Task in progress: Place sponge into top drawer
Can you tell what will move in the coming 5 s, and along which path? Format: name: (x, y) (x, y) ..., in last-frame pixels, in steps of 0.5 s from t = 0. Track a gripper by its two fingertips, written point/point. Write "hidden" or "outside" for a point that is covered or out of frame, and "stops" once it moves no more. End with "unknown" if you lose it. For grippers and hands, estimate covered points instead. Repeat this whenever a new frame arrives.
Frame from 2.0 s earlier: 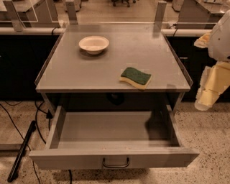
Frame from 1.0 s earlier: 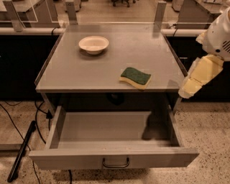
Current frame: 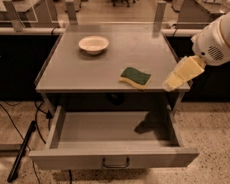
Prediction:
robot gripper: (166, 87)/(193, 40) (156, 88)/(182, 43) (146, 88)/(172, 47) (137, 88)/(162, 49) (130, 87)/(153, 51) (125, 87)/(147, 53) (125, 87)/(148, 54) (124, 88)/(147, 57) (123, 90)/(144, 60) (123, 91)/(143, 62) (125, 90)/(142, 64)

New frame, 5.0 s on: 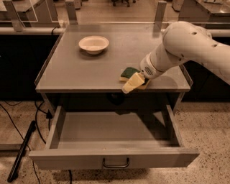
green and yellow sponge: (135, 78) (136, 76) (137, 73) (138, 73) (139, 73) (141, 77) (143, 80) (143, 88) (143, 100) (141, 109) (136, 115)
robot gripper: (125, 90)/(142, 64) (128, 83)/(141, 66) (131, 78)/(141, 64) (132, 78)/(141, 64) (133, 78)/(142, 64) (136, 83)/(142, 66) (138, 88)/(143, 68) (138, 96)/(142, 76) (138, 107)/(140, 88) (136, 118)/(138, 98) (132, 124)/(134, 105)

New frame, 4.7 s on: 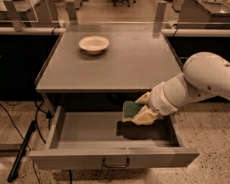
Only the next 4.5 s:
green and yellow sponge: (139, 112) (134, 117) (132, 120) (130, 123) (128, 124) (125, 126) (123, 128) (123, 128) stops
robot gripper: (134, 121)/(137, 101) (130, 125)/(132, 106) (128, 129)/(130, 111) (126, 131)/(129, 113) (124, 131)/(126, 114) (121, 133)/(124, 116) (119, 135)/(121, 118) (120, 137)/(122, 116) (122, 142)/(125, 112) (123, 145)/(126, 109)

